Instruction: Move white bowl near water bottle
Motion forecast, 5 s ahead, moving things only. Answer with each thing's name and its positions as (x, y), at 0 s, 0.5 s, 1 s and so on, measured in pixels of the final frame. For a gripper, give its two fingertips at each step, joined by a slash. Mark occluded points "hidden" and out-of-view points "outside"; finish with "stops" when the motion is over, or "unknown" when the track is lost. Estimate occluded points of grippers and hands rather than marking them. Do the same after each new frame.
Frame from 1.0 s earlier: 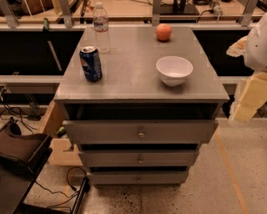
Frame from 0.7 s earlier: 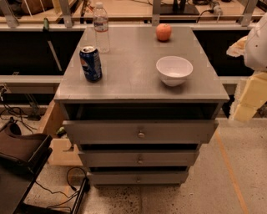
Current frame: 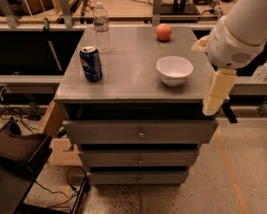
white bowl: (174, 71) (174, 71) (174, 71) (175, 72) (177, 73) (179, 74) (180, 75) (177, 69) (169, 52) (161, 31) (161, 27)
robot gripper: (208, 113)/(192, 49) (194, 112)/(177, 53) (189, 110)/(174, 56) (186, 105)/(174, 61) (183, 99)/(176, 70) (180, 92)/(178, 80) (179, 90)/(179, 83) (177, 84)/(177, 77) (172, 64)/(171, 57) (166, 44)/(164, 37) (166, 41)/(164, 34)

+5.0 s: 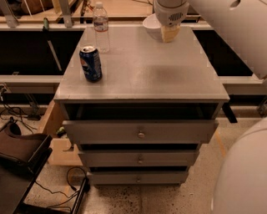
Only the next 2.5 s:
white bowl: (161, 27) (153, 27) (144, 30) (133, 35) (123, 40) (122, 41)
robot gripper: (166, 41)/(164, 34) (157, 40)/(157, 34) (148, 43)/(148, 36) (138, 47)/(138, 40) (129, 51)/(128, 44) (128, 52)/(127, 45)

